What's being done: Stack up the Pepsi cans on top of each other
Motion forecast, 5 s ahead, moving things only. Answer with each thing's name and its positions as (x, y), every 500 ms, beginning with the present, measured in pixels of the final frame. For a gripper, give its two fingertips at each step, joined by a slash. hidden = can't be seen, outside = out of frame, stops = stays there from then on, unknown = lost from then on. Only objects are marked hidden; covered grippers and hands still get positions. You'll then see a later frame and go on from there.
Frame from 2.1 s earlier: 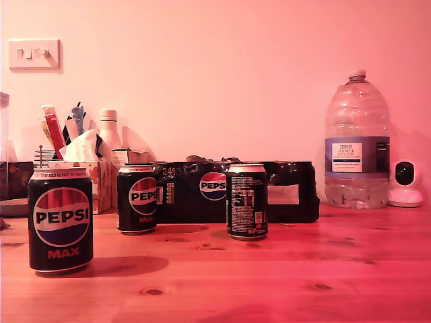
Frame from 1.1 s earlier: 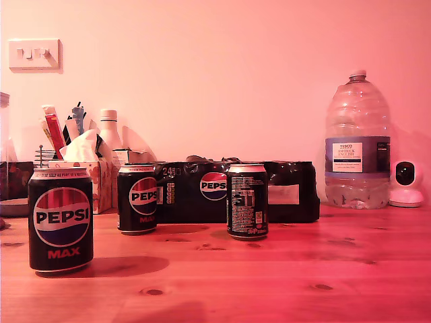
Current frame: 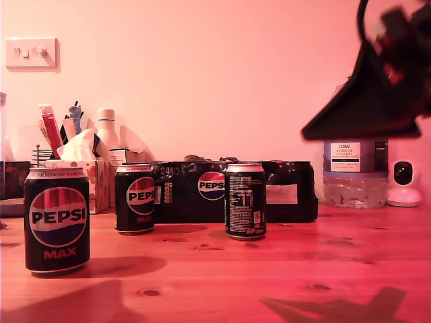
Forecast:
black Pepsi Max can: (57, 221) (58, 221) (68, 221) (96, 222) (130, 225) (174, 227) stops
left gripper: outside outside (48, 210)/(48, 207) (74, 221)/(74, 217) (108, 227)/(108, 224) (145, 222)/(145, 218) (114, 219)/(113, 215) (116, 218)/(115, 215) stops
right gripper: (302, 132)/(304, 137) (292, 138)/(294, 144) (291, 134)/(293, 141) (288, 127)/(291, 134) (286, 120)/(288, 127) (286, 119)/(288, 127) (295, 123)/(298, 130) (302, 184)/(310, 186) (264, 184)/(281, 184) (254, 206)/(279, 205) (232, 206)/(266, 206)

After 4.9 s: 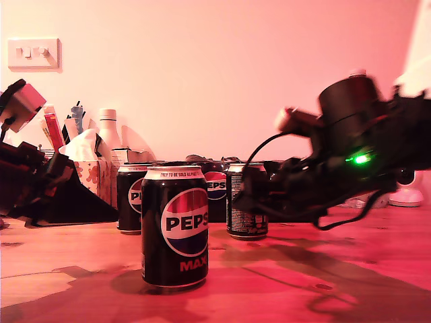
black Pepsi Max can: (246, 201) (246, 201) (246, 201) (246, 201) (246, 201) (247, 194) (255, 163) (250, 137) (216, 100) (198, 59) (201, 61)
left gripper: (119, 218)/(119, 215) (115, 210)/(114, 206) (111, 201)/(110, 197) (99, 197)/(98, 193) (104, 199)/(103, 194) (104, 199)/(103, 195) (105, 199)/(104, 195) (106, 199)/(105, 195) (108, 198)/(107, 194) stops
right gripper: (232, 205)/(267, 206) (230, 207)/(265, 208) (228, 210)/(263, 210) (227, 210)/(262, 210) (226, 205)/(260, 207) (226, 197)/(261, 201) (233, 165)/(268, 168) (227, 140)/(264, 143) (190, 103)/(233, 113) (167, 60)/(216, 77) (168, 64)/(220, 83)

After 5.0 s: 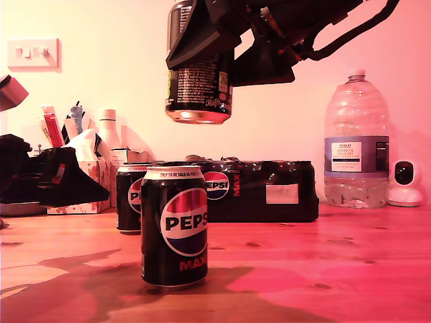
black Pepsi Max can: (201, 61) (181, 78) (174, 106) stops
left gripper: (109, 196)/(108, 192) (109, 196)/(108, 192) (110, 194)/(109, 190) (110, 194)/(109, 190) (110, 194)/(109, 190) (110, 194)/(109, 190) (109, 195)/(109, 191) (109, 197)/(108, 193) (112, 200)/(108, 196) (138, 190)/(120, 191) (151, 189)/(125, 191)
right gripper: (168, 64)/(220, 83) (148, 85)/(200, 102) (141, 113)/(193, 125) (141, 114)/(193, 126) (141, 118)/(195, 130) (142, 124)/(201, 136) (143, 129)/(205, 140) outside outside outside outside

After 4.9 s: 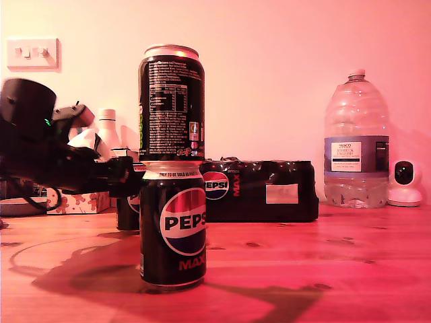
black Pepsi Max can: (137, 199) (137, 199) (137, 199) (137, 199) (138, 199) (135, 199) (133, 171) (126, 137) (136, 57) (139, 40) (147, 7)
left gripper: (151, 186)/(125, 189) (153, 198)/(124, 199) (154, 201)/(124, 203) (154, 201)/(124, 203) (154, 201)/(126, 203) (152, 201)/(124, 203) (149, 176)/(123, 178) (143, 139)/(114, 144) (154, 59)/(126, 74) (157, 41)/(128, 58) (163, 0)/(134, 19)
right gripper: outside outside outside (292, 3)/(312, 15) (372, 16)/(376, 20) outside outside outside outside outside outside

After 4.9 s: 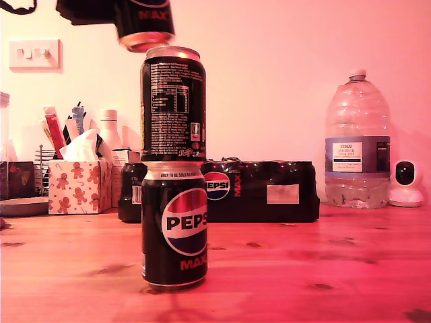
black Pepsi Max can: (142, 8) (168, 1) (170, 2) stops
left gripper: (158, 0)/(130, 19) (183, 0)/(152, 20) (184, 0)/(153, 22) (185, 0)/(154, 24) (185, 0)/(154, 26) (181, 0)/(149, 25) (181, 0)/(149, 24) (182, 0)/(150, 23) (182, 0)/(150, 23) (187, 0)/(155, 23) (191, 0)/(155, 18)

